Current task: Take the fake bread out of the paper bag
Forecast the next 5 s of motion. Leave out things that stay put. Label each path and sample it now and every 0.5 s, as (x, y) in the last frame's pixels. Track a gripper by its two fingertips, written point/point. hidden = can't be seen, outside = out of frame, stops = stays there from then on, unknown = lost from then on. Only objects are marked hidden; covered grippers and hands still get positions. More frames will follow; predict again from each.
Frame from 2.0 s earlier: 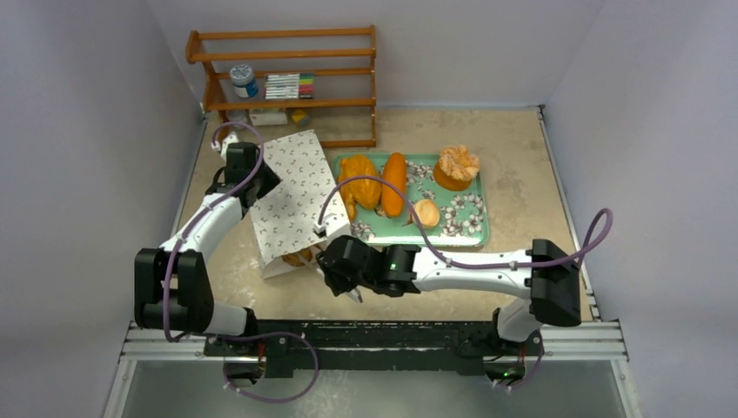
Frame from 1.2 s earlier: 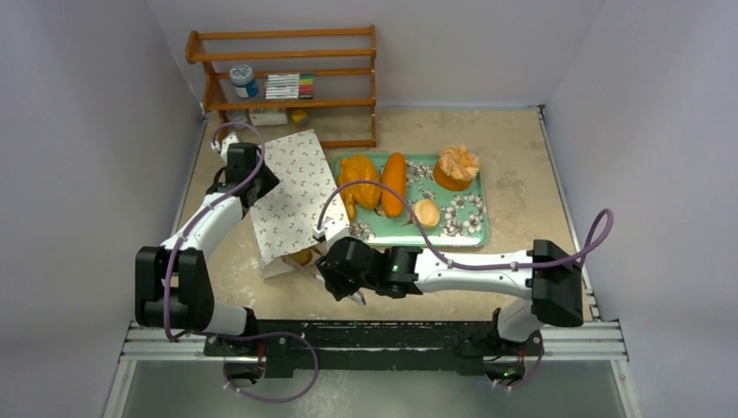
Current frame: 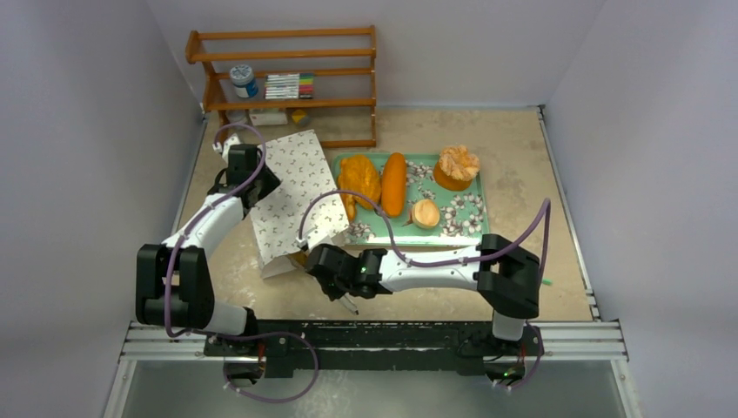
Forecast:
metal tongs: (321, 279) (334, 300) (347, 320) (373, 278) (406, 202) (418, 199) (418, 206) (418, 210) (421, 210) stops
speckled bread slice: (302, 256) (301, 276) (300, 296) (339, 245) (400, 156) (418, 162) (418, 173) (417, 178) stops
robot's left gripper: (270, 185)/(277, 180) (270, 185)/(277, 180) (270, 182)/(277, 177) (269, 181)/(276, 176) (263, 174)/(270, 169) (261, 172)/(268, 166) (261, 177)/(269, 172) stops
robot's right gripper: (326, 287)/(331, 283) (335, 286)/(341, 281) (360, 318)/(364, 311) (360, 294)/(366, 287) (401, 212)/(411, 211) (420, 208)/(429, 208) (417, 216)/(426, 216) (414, 218)/(428, 219) (414, 219)/(430, 219) (416, 215)/(432, 215) (415, 213)/(432, 214)

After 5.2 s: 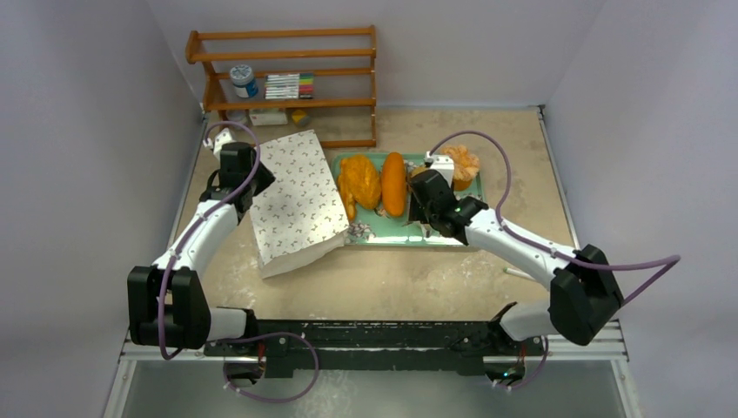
patterned white paper bag: (296, 202) (296, 202) (296, 202) (296, 202) (296, 202) (288, 196) (284, 191) (286, 187) (290, 183) stops
metal tongs: (421, 203) (420, 194) (382, 214) (351, 298) (343, 283) (333, 251) (331, 228) (329, 208) (326, 189) (323, 183) (321, 179)
robot's left gripper: (262, 179)/(270, 173) (263, 179)/(270, 174) (257, 185)/(264, 179) (244, 192)/(252, 186) (242, 194)/(250, 188) (239, 191)/(249, 184) (236, 190)/(249, 182) (233, 186)/(254, 173) (244, 178)/(266, 168) (254, 179)/(276, 172) (249, 167)/(273, 160)
robot's right gripper: (415, 208)/(433, 209) (418, 195)/(434, 195) (382, 227)/(395, 222) (355, 309)/(363, 300) (346, 302)/(354, 294) (335, 260)/(343, 253) (331, 235)/(340, 228) (336, 225)/(345, 219) (332, 196)/(340, 191) (324, 189)/(333, 184) (321, 181)/(330, 176)

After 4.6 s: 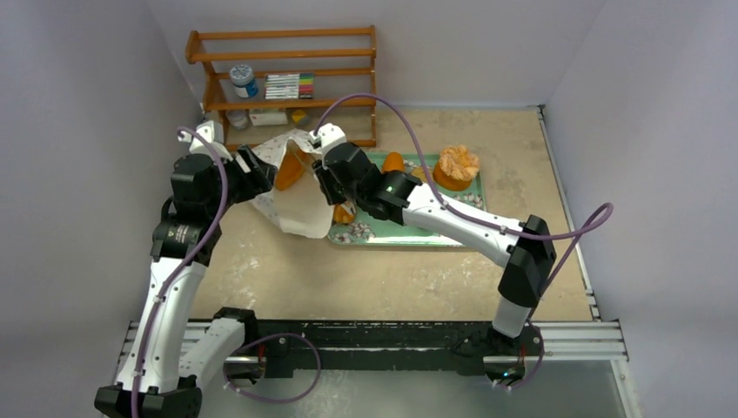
patterned white paper bag: (292, 182) (288, 179) (289, 181) (288, 182) (287, 184) (290, 187) (286, 187) (279, 188) (274, 188) stops
metal tongs: (322, 182) (321, 178) (321, 178) (319, 182) (316, 205) (309, 220) (304, 219) (298, 215) (295, 211) (305, 212) (315, 213)
robot's left gripper: (252, 175)/(275, 168) (251, 167)/(275, 160) (254, 173)/(282, 167) (250, 177)/(270, 172) (260, 184)/(267, 183) (275, 203)/(281, 202) (276, 206)/(281, 205) (275, 213)/(280, 212) (277, 213)/(283, 212) (272, 215)/(277, 214) (250, 212)/(257, 209)
robot's right gripper: (324, 186)/(332, 180) (321, 181)/(329, 176) (320, 181)/(328, 176) (320, 185)/(328, 180) (317, 207)/(325, 202) (309, 232)/(318, 228) (309, 237)/(322, 233) (304, 233)/(318, 229) (296, 230)/(312, 225) (298, 228)/(300, 227) (322, 222)/(324, 221)

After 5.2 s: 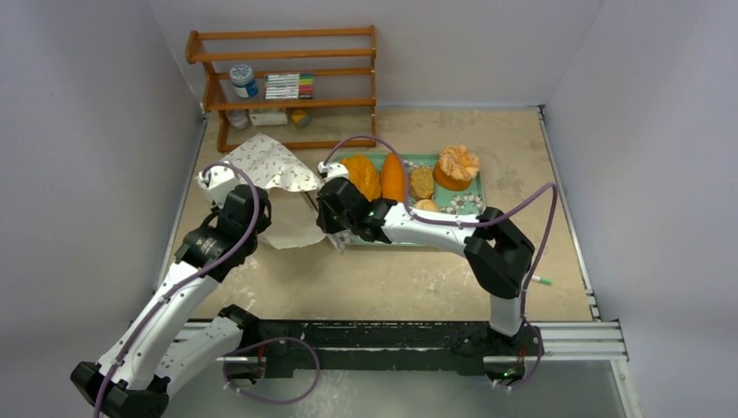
patterned white paper bag: (273, 191) (262, 192) (250, 193) (242, 195) (244, 198) (249, 199) (250, 199) (250, 200) (251, 201) stops
metal tongs: (319, 214) (303, 216) (290, 223) (282, 228) (286, 228) (290, 231) (287, 234) (286, 235) (286, 236) (285, 237) (277, 232)
robot's left gripper: (248, 215)/(257, 211) (254, 223)/(264, 218) (259, 227)/(268, 223) (260, 228)/(272, 222) (246, 216)/(268, 201) (201, 193)/(225, 160) (163, 205)/(176, 173) (158, 195)/(172, 166) (167, 191)/(183, 167) (177, 188)/(195, 168) (187, 181)/(206, 163)
robot's right gripper: (319, 222)/(323, 221) (294, 232)/(303, 228) (286, 235)/(300, 230) (276, 229)/(291, 224) (288, 236)/(302, 231) (290, 239)/(305, 233) (288, 242)/(303, 234) stops

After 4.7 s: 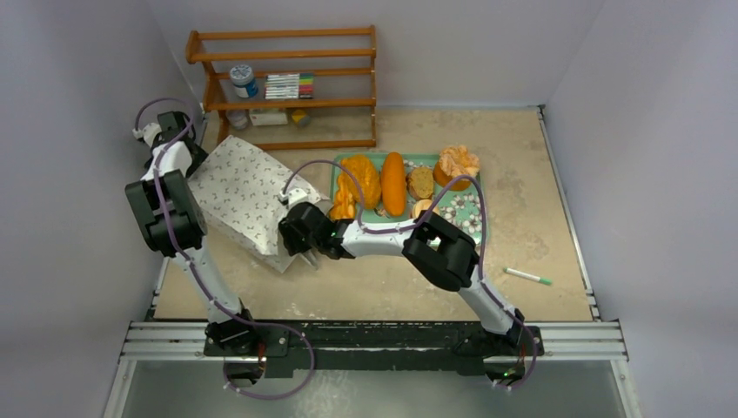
patterned white paper bag: (256, 202) (257, 201) (257, 200) (258, 199) (264, 198) (270, 198) (274, 200) (278, 201) stops
metal tongs: (285, 238) (274, 230) (263, 221) (266, 219) (282, 222) (303, 234) (324, 249) (357, 268) (399, 288) (422, 273) (426, 244)
orange oval bread piece: hidden hidden hidden hidden hidden hidden hidden hidden (369, 234) (401, 207) (418, 177)
robot's left gripper: (180, 185)/(198, 166) (187, 181)/(207, 163) (191, 179)/(211, 162) (192, 177)/(212, 160) (196, 179)/(217, 162) (190, 169)/(210, 149) (187, 166)/(208, 143) (199, 158)/(222, 135) (211, 167)/(234, 146) (213, 173)/(237, 151) (223, 174)/(247, 154)
robot's right gripper: (285, 245)/(299, 237) (281, 242)/(293, 235) (270, 235)/(284, 228) (270, 227)/(274, 225) (291, 228)/(296, 226) (311, 231)/(316, 228) (329, 253)/(334, 249) (355, 283)/(359, 279) (402, 310)/(407, 307) (429, 284)/(435, 283) (419, 238)/(426, 238)

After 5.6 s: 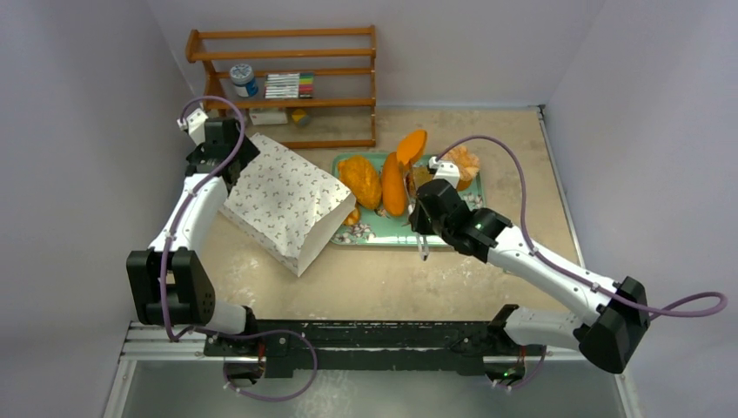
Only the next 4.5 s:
patterned white paper bag: (284, 201) (284, 201) (284, 201) (284, 201) (284, 201) (284, 201) (281, 201) (275, 199) (256, 199) (258, 206)
metal tongs: (417, 208) (420, 211) (422, 214) (427, 216) (402, 232) (378, 249) (349, 256) (314, 243) (287, 227) (284, 237)
orange oval bread piece: (411, 149) (416, 158) (421, 167) stops
robot's left gripper: (223, 172)/(247, 152) (224, 173)/(249, 152) (225, 173)/(250, 153) (225, 174)/(250, 153) (224, 175)/(248, 154) (219, 179)/(244, 159) (199, 187)/(221, 164) (201, 191)/(224, 170) (200, 193)/(223, 174) (203, 195)/(226, 176)
robot's right gripper: (413, 217)/(419, 217) (415, 228)/(426, 229) (414, 226)/(428, 228) (418, 223)/(431, 225) (410, 234)/(424, 234) (380, 254)/(392, 251) (350, 264)/(360, 259) (313, 247)/(323, 241) (288, 241)/(297, 234) (284, 257)/(293, 250)

